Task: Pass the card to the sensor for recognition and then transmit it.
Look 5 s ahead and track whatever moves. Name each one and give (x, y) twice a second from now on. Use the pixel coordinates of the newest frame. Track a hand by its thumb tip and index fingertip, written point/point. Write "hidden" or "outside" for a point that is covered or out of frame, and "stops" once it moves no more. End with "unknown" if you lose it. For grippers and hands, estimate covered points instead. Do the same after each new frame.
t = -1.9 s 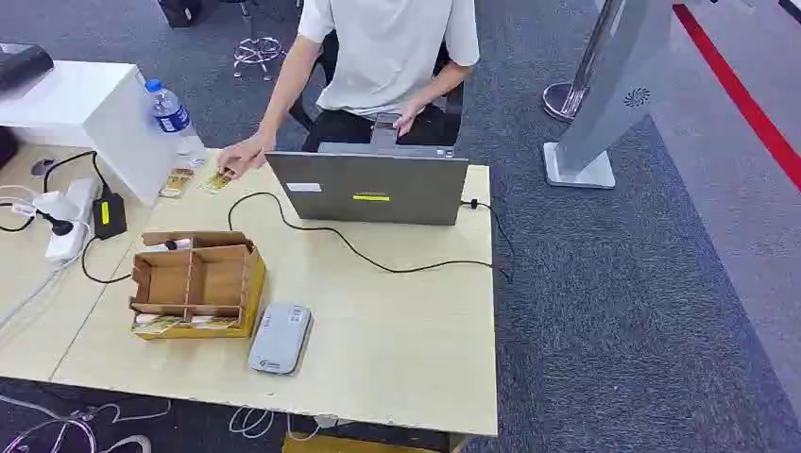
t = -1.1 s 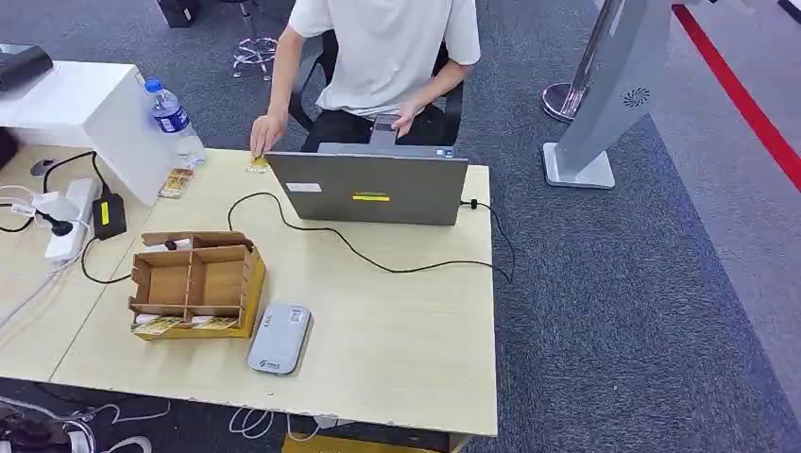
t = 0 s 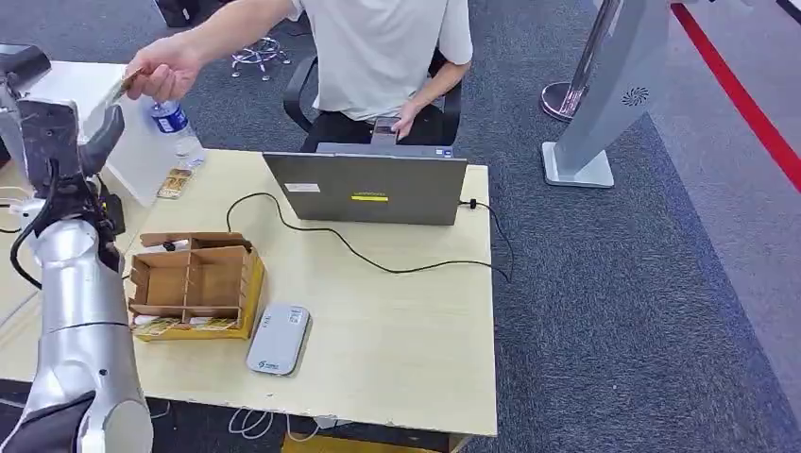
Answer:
yellow printed card: (121, 88) (156, 13) hidden hidden (200, 86) hidden hidden hidden hidden (198, 94) (168, 52)
five-fingered robot hand: (115, 109)/(38, 63) (140, 15)/(115, 4) outside outside (196, 88)/(186, 73) (223, 169)/(216, 155) (250, 250)/(245, 238) (277, 332)/(274, 320) (269, 266)/(265, 254) (210, 132)/(203, 121) (162, 58)/(155, 42)
human hand on the left: (133, 70)/(129, 89) (164, 9)/(165, 25) (263, 129)/(247, 133) (265, 151)/(250, 157) (268, 173)/(254, 181) (268, 173)/(254, 181) (268, 173)/(254, 181) (268, 173)/(254, 181) (268, 173)/(254, 181) (272, 175)/(259, 184) (188, 106)/(172, 72)

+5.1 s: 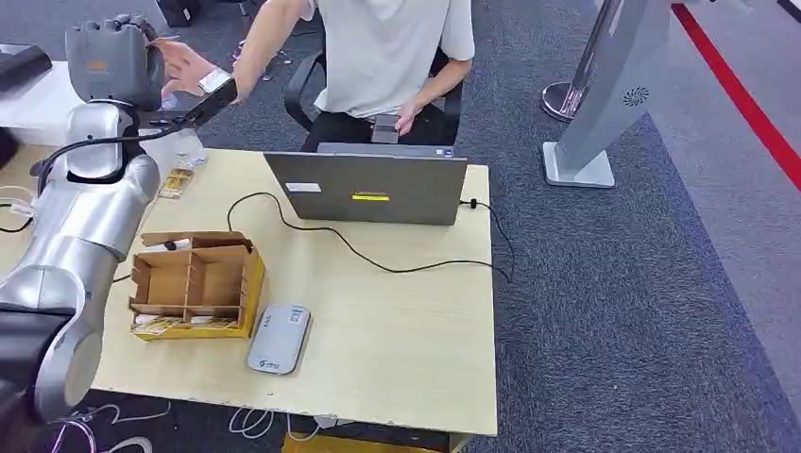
yellow printed card: (160, 41) (185, 93) (242, 151) (265, 176) hidden hidden hidden hidden hidden hidden (275, 181)
yellow printed card: (214, 323) (214, 323) (214, 323) (214, 323) (214, 323) (214, 323) (215, 320) (216, 317) (211, 307) (185, 274) (93, 49)
five-fingered robot hand: (155, 49)/(148, 31) (174, 84)/(145, 4) (223, 169)/(214, 90) (249, 243)/(252, 168) (238, 359)/(242, 293) (212, 338)/(205, 265) (213, 330)/(207, 279) (214, 323)/(209, 293) (208, 313)/(204, 300) (170, 293)/(171, 279) (95, 54)/(88, 38)
human hand on the left: (166, 89)/(150, 44) (182, 86)/(173, 101) (242, 142)/(231, 155) (263, 166)/(249, 178) (278, 179)/(268, 189) (278, 181)/(267, 193) (278, 181)/(267, 193) (278, 181)/(267, 193) (278, 181)/(267, 192) (282, 180)/(270, 190) (144, 50)/(166, 95)

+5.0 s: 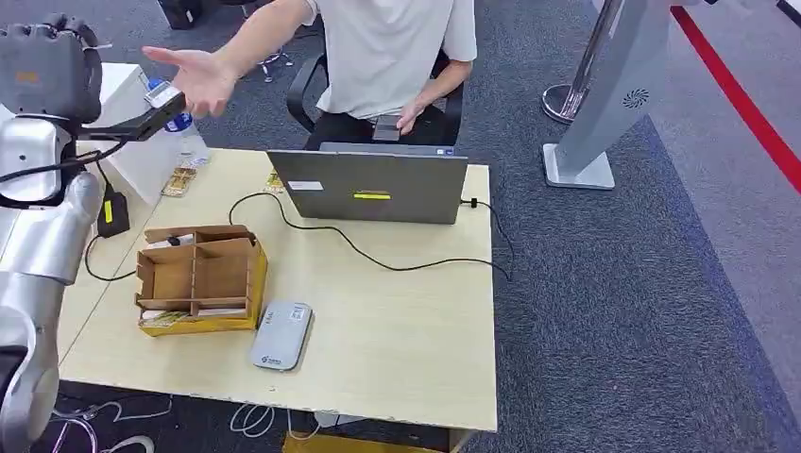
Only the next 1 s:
yellow printed card: (93, 49) (115, 65) (210, 144)
five-fingered robot hand: (95, 54)/(88, 38) (116, 78)/(88, 4) outside
human hand on the left: (144, 50)/(166, 95) (104, 56)/(99, 74) (213, 139)/(200, 151)

